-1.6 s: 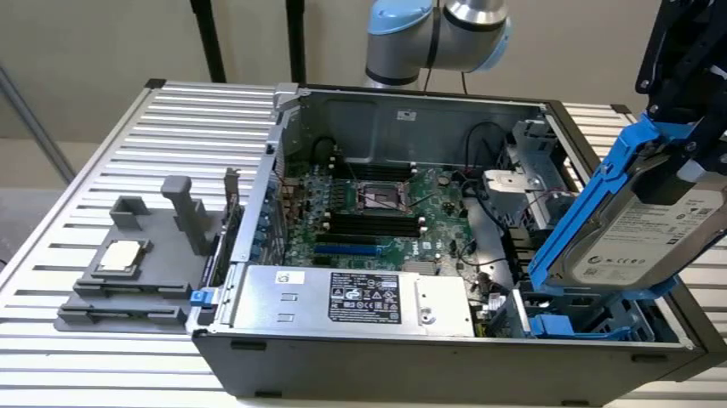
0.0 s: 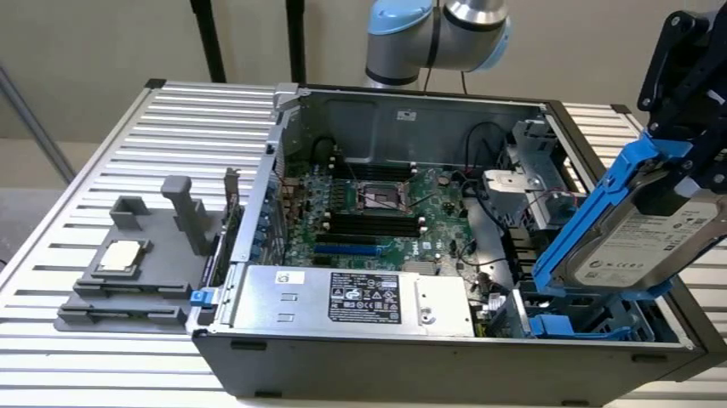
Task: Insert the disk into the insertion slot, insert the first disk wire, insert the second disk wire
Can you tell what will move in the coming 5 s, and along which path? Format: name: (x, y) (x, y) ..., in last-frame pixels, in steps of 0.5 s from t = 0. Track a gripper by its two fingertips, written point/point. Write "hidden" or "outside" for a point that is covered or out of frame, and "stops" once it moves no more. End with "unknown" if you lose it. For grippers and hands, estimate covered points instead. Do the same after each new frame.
hard disk in blue caddy: (637, 223) (636, 228) (635, 233) (633, 238) (632, 242) (630, 244) (628, 245) (626, 247) (625, 248) stops
gripper: (636, 184)/(652, 208) (636, 187)/(652, 211) (634, 194)/(650, 218) (632, 205)/(647, 230) (633, 206)/(648, 231) (628, 208)/(643, 233) (625, 210)/(639, 235) (621, 211)/(636, 236) stops

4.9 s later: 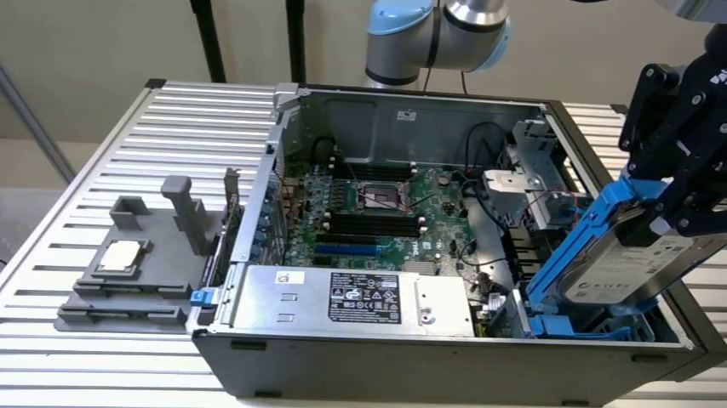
hard disk in blue caddy: (622, 250) (621, 252) (619, 254) (618, 256) (617, 257) (615, 257) (613, 258) stops
gripper: (619, 215)/(633, 239) (616, 218)/(630, 242) (614, 220)/(628, 244) (614, 222)/(627, 246) (612, 224)/(625, 248) (610, 225)/(623, 249) (608, 226)/(621, 249) stops

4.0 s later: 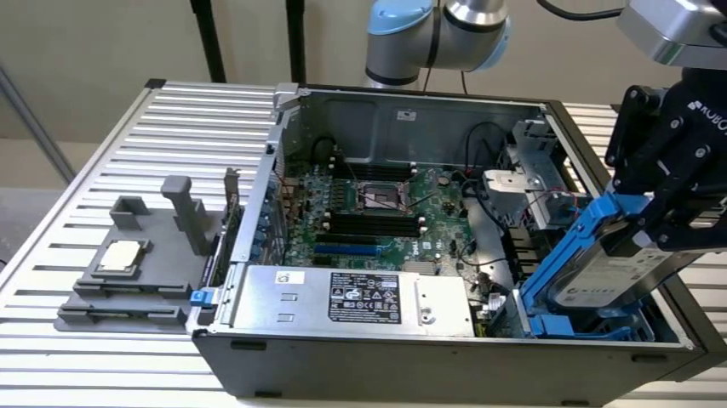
hard disk in blue caddy: (611, 260) (610, 260) (608, 261) (606, 264) (581, 293) (557, 322) stops
gripper: (605, 226)/(618, 250) (604, 228)/(617, 251) (603, 228)/(616, 252) (602, 228)/(615, 252) (600, 223)/(617, 256) (608, 223)/(626, 255) (615, 224)/(632, 254) (618, 232)/(627, 247) stops

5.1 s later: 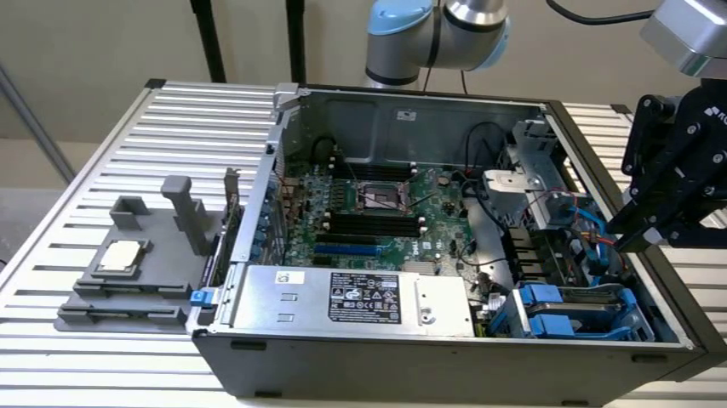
gripper: (621, 232)/(630, 248) (633, 236)/(642, 251) (637, 239)/(646, 254) (627, 238)/(635, 253) (618, 238)/(626, 252) (615, 243)/(623, 256) (612, 248)/(620, 261) (609, 253)/(616, 267) (604, 254)/(612, 269) (595, 247)/(609, 272) (587, 244)/(604, 275)

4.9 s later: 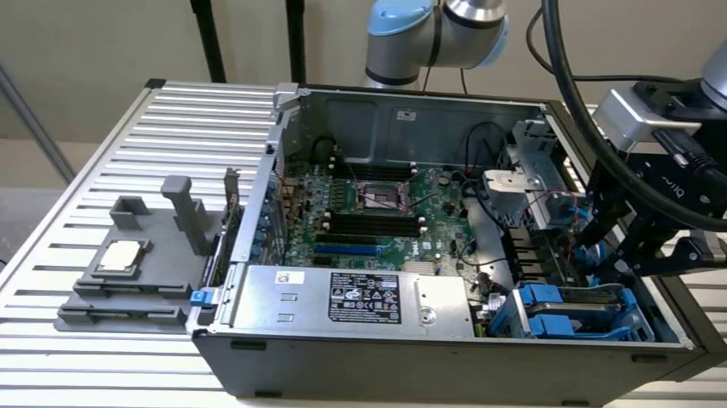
gripper: (588, 244)/(605, 275) (589, 250)/(606, 281) (595, 264)/(614, 297) (604, 273)/(623, 307) (613, 276)/(633, 311) (617, 277)/(637, 313) (616, 276)/(635, 311) (613, 272)/(632, 307) (611, 270)/(629, 305) stops

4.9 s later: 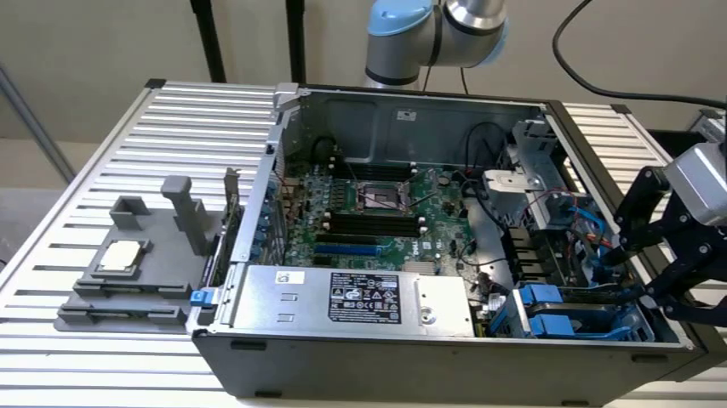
gripper: (608, 266)/(625, 301) (609, 267)/(626, 302) (613, 269)/(631, 304) (614, 272)/(633, 307) (613, 273)/(633, 307) (617, 281)/(628, 300) (617, 282)/(627, 299) (619, 288)/(623, 294) (616, 286)/(620, 292) (612, 278)/(616, 284) (597, 273)/(601, 280)

